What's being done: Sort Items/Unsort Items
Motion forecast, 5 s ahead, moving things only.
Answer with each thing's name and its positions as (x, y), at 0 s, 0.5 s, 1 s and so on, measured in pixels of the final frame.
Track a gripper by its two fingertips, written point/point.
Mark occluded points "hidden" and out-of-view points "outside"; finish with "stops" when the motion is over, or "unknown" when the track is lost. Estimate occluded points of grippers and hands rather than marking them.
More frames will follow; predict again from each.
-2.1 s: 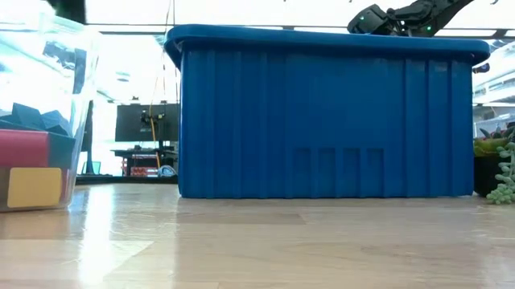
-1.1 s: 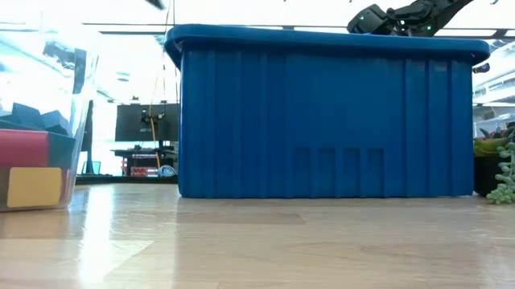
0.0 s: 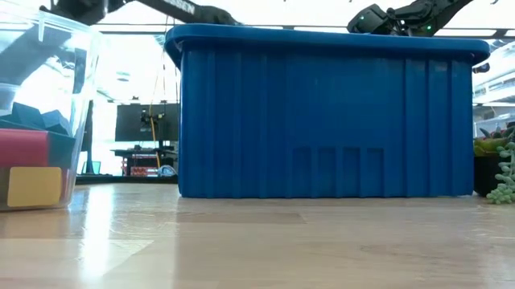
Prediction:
left gripper: (245, 120)/(270, 120) (241, 161)/(266, 161) (237, 169)/(262, 169) (241, 165)/(266, 165) (238, 169)/(262, 169) (237, 170)/(262, 170) (237, 170)/(260, 170) (237, 172)/(255, 172) (237, 170)/(252, 170) (237, 167)/(249, 167) (228, 98)/(240, 98)

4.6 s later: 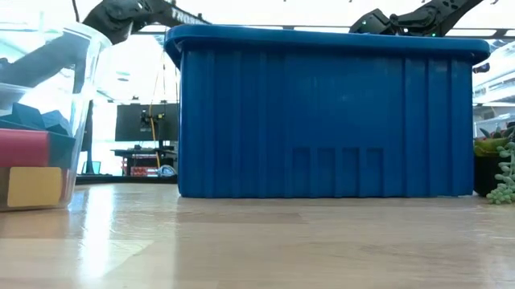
clear plastic bin: (42, 111) (42, 111) (42, 111) (42, 111) (48, 111) (56, 112) stops
long green block: hidden hidden (167, 37) (120, 58) (53, 92) (6, 119) stops
left gripper: (237, 153)/(249, 153) (226, 85)/(238, 85) (191, 47)/(203, 46) (118, 62)/(129, 60) (83, 73)/(99, 73) (82, 68)/(105, 70) outside (237, 120)/(262, 120) (233, 144)/(257, 144) (229, 169)/(253, 169) (229, 171)/(252, 171)

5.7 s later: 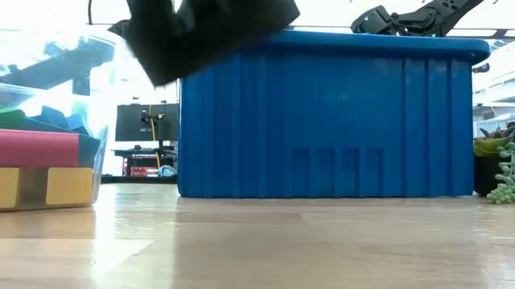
green block: hidden hidden hidden hidden hidden (80, 14) (17, 105) stops
left gripper: (229, 173)/(251, 173) (231, 173)/(247, 173) (232, 146)/(245, 146) (222, 84)/(235, 84) (162, 40)/(175, 39) (72, 14)/(86, 14) (64, 47)/(85, 48) (221, 39)/(244, 36) (229, 105)/(252, 104) (233, 149)/(257, 149) (231, 161)/(255, 161)

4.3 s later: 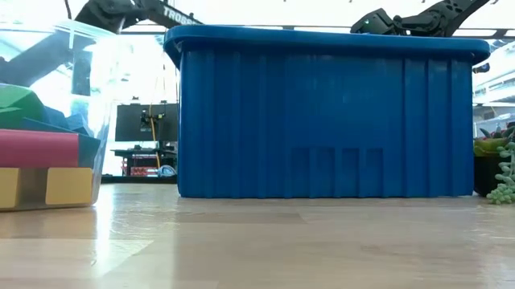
left gripper: (233, 144)/(257, 144) (232, 156)/(256, 156) (230, 168)/(254, 168) (229, 170)/(253, 170) (229, 170)/(253, 170) (229, 170)/(253, 170) (229, 170)/(253, 170) (229, 170)/(253, 170) (229, 173)/(251, 173) (231, 173)/(248, 173) (232, 170)/(246, 170)

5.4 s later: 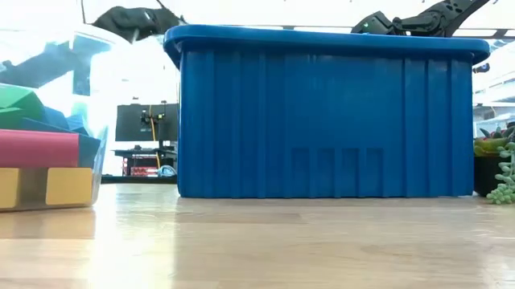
left gripper: (233, 161)/(247, 161) (229, 66)/(241, 66) (141, 38)/(152, 37) (83, 19)/(93, 17) (143, 32)/(157, 31) (204, 44)/(221, 44) (245, 76)/(267, 76) (247, 132)/(271, 132) (235, 168)/(259, 168) stops

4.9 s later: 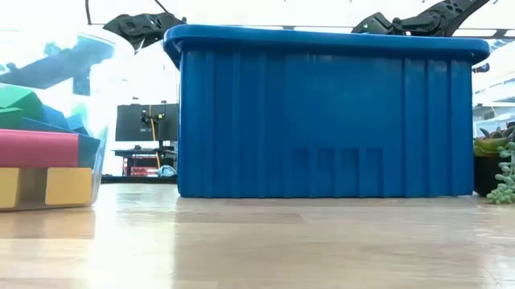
green block: hidden hidden hidden hidden hidden (191, 12) (89, 25) (51, 112) (63, 112) stops
left gripper: (233, 170)/(257, 170) (233, 173)/(256, 173) (235, 173)/(249, 173) (236, 146)/(250, 146) (233, 50)/(246, 51) (184, 15)/(196, 15) (76, 33)/(88, 32) (50, 80)/(68, 66) (149, 34)/(159, 19) (217, 39)/(231, 31) (237, 64)/(257, 58)

